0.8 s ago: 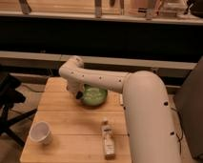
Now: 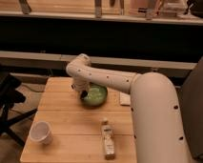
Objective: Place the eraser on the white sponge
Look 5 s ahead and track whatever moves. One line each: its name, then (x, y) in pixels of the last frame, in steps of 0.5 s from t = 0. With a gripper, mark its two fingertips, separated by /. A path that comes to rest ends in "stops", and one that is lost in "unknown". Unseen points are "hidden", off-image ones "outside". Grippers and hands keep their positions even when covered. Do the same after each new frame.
small yellow eraser: (80, 92) (88, 91) (96, 90) (104, 89) (110, 90) (116, 91) (120, 91) (122, 91) (124, 91) stops
robot's right gripper: (83, 95)/(82, 96) (92, 93)/(91, 94) (101, 93)/(100, 93) (108, 93)/(107, 94) (114, 95)/(112, 95) (119, 95)/(117, 96) (122, 95)/(121, 96) (125, 95)/(123, 95) (128, 95)/(123, 96) (132, 94)/(118, 97) (134, 94)/(117, 97)

